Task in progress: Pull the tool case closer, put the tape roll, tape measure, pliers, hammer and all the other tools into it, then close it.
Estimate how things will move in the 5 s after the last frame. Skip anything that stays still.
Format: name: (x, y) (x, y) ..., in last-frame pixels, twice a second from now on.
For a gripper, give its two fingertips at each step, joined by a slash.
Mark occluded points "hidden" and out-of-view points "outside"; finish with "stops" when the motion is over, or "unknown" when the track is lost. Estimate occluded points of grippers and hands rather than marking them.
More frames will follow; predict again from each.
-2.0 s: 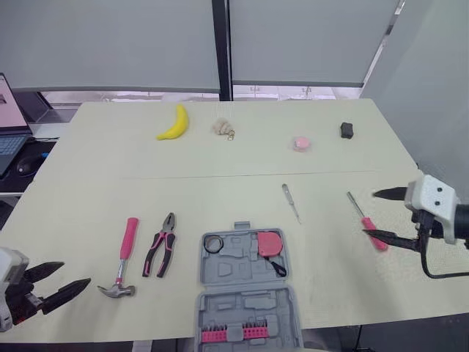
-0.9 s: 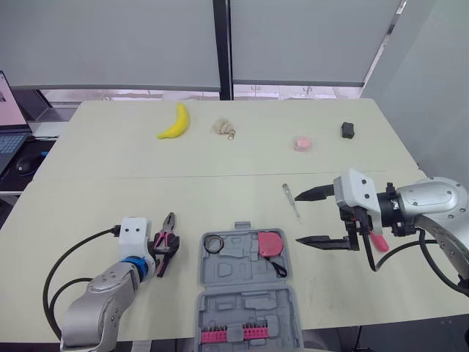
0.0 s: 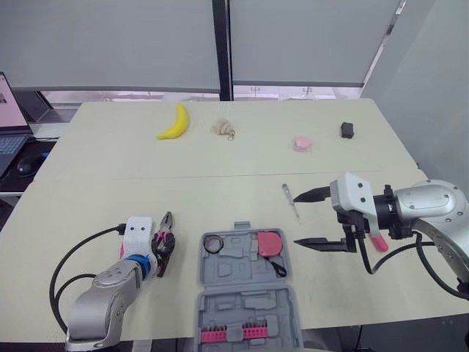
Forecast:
pink and black pliers: (160, 245) (198, 206) (252, 218) (256, 230) (255, 230) (256, 233) (262, 246) (249, 255) (236, 265) (233, 268) (234, 268)
left gripper: (160, 243)/(169, 245) (200, 200)/(206, 208) (257, 208)/(258, 225) (262, 220)/(264, 236) (261, 219)/(260, 241) (246, 219)/(240, 256) (184, 235)/(174, 276) (183, 243)/(172, 286) (182, 251)/(170, 296) (184, 251)/(172, 297) (186, 249)/(175, 294)
right gripper: (292, 201)/(293, 241) (306, 206)/(302, 245) (305, 216)/(295, 253) (277, 219)/(270, 243) (270, 226)/(268, 235) (272, 230)/(271, 238) (283, 241)/(283, 250) (270, 251)/(270, 259) (258, 261)/(258, 269) (245, 254)/(246, 267) (233, 243)/(234, 263)

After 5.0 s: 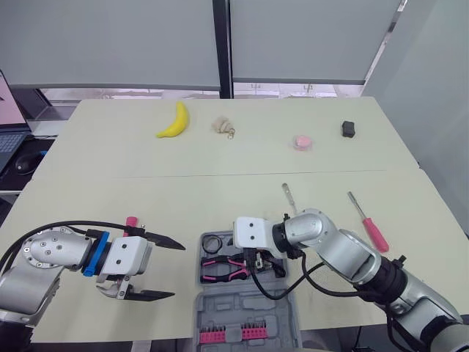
pink and black pliers: (234, 268) (234, 268) (234, 268) (234, 268) (234, 268) (236, 267) (238, 258) (239, 241) (236, 235) stops
grey tool case: (247, 290) (247, 290) (247, 290) (247, 290) (247, 290) (248, 289) (250, 281) (247, 265) (243, 257) stops
left gripper: (186, 249)/(175, 294) (187, 249)/(176, 295) (187, 252)/(177, 297) (179, 266)/(175, 296) (182, 293)/(181, 299) (202, 289)/(201, 291) (210, 275)/(209, 277) (210, 255)/(210, 257) (208, 248)/(207, 250) (207, 248)/(206, 251) (205, 249)/(204, 252)
right gripper: (233, 243)/(234, 263) (231, 258)/(231, 262) (234, 259)/(235, 263) (263, 259)/(263, 262) (306, 277)/(306, 279) (292, 278)/(293, 280) (284, 270)/(285, 272) (281, 254)/(282, 257) (278, 248)/(278, 251) (276, 247)/(277, 249) (281, 245)/(282, 247)

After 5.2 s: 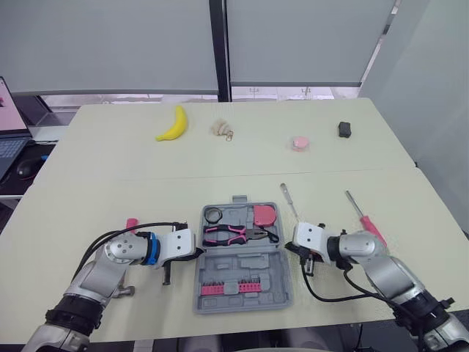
clear tester screwdriver: (291, 202) (291, 202) (291, 202) (291, 202) (291, 202) (291, 202) (291, 202) (291, 202) (291, 202) (287, 215) (276, 232)
left gripper: (204, 250)/(203, 252) (174, 227)/(173, 230) (91, 232)/(111, 256) (81, 243)/(101, 267) (71, 254)/(91, 278) (74, 257)/(92, 282) (177, 217)/(185, 255) (204, 206)/(210, 245) (204, 210)/(210, 250) (194, 221)/(196, 261) (183, 235)/(182, 276)
right gripper: (284, 245)/(285, 247) (328, 227)/(329, 230) (414, 226)/(399, 251) (418, 227)/(402, 253) (422, 228)/(405, 255) (419, 226)/(402, 254) (343, 200)/(322, 219) (299, 203)/(287, 205) (294, 199)/(287, 202) (289, 213)/(285, 217) (276, 230)/(275, 236)

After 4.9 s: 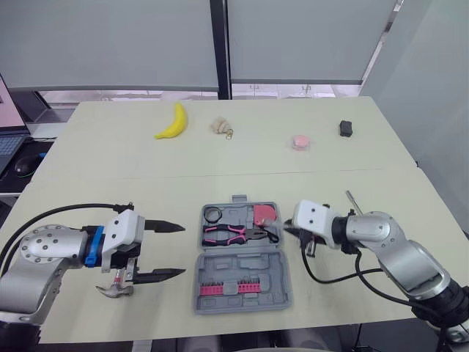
clear tester screwdriver: (284, 226) (240, 259) (232, 259) stops
left gripper: (185, 230)/(185, 271) (173, 256)/(169, 298) (171, 258)/(166, 301) (170, 258)/(166, 301) (170, 257)/(166, 300) (171, 256)/(168, 299) (134, 250)/(142, 283) (89, 244)/(110, 263) (58, 259)/(85, 271) (51, 269)/(79, 279) (59, 267)/(86, 277)
right gripper: (284, 223)/(284, 229) (241, 258)/(240, 263) (232, 257)/(232, 262) (235, 251)/(229, 262) (236, 251)/(231, 262) (235, 256)/(235, 262) (292, 247)/(290, 252) (363, 235)/(358, 241) (417, 240)/(398, 255) (436, 245)/(409, 265) (422, 238)/(398, 261)

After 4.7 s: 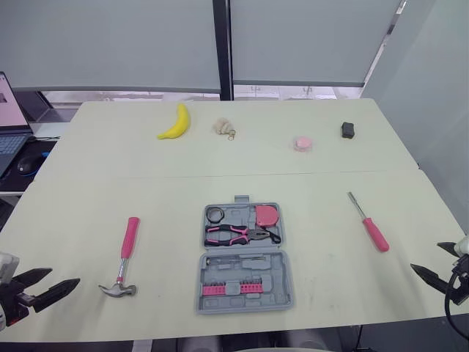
pink-handled hammer: (124, 258) (124, 258) (124, 258) (124, 258) (129, 257) (155, 260) (170, 258) (172, 256) (171, 256) (170, 257) (160, 253)
left gripper: (53, 269)/(81, 279) (63, 265)/(90, 276) (86, 266)/(115, 271) (108, 266)/(139, 267) (117, 261)/(135, 262) (149, 264)/(159, 264) (165, 263)/(173, 262) (165, 264)/(178, 263) (162, 268)/(182, 267) (158, 273)/(185, 272) (156, 270)/(180, 268)
right gripper: (437, 244)/(410, 264) (412, 234)/(391, 260) (350, 219)/(341, 253) (288, 203)/(292, 246) (287, 207)/(290, 250) (290, 210)/(293, 253) (293, 212)/(297, 254) (291, 212)/(293, 255) (285, 213)/(285, 256) (280, 214)/(277, 257) (277, 214)/(273, 258)

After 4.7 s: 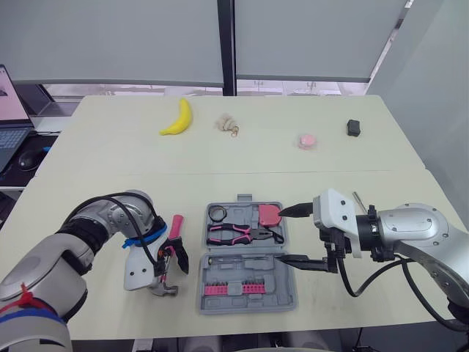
pink-handled hammer: (169, 257) (154, 251) (139, 246) (140, 243) (150, 242) (160, 242) (163, 242) (164, 241) (166, 241) (162, 241) (155, 242)
left gripper: (156, 274)/(187, 274) (155, 267)/(175, 265) (155, 260)/(163, 256) (157, 249)/(162, 246) (161, 237)/(169, 235) (165, 225)/(176, 223) (161, 223)/(178, 222) (157, 231)/(182, 228) (160, 231)/(184, 227) (163, 227)/(180, 225) (164, 224)/(174, 226)
right gripper: (278, 214)/(274, 257) (276, 214)/(273, 258) (274, 214)/(271, 258) (271, 214)/(269, 257) (268, 213)/(265, 256) (265, 212)/(262, 254) (264, 212)/(261, 254) (262, 210)/(259, 252) (263, 205)/(257, 244) (269, 198)/(261, 238) (278, 193)/(270, 233)

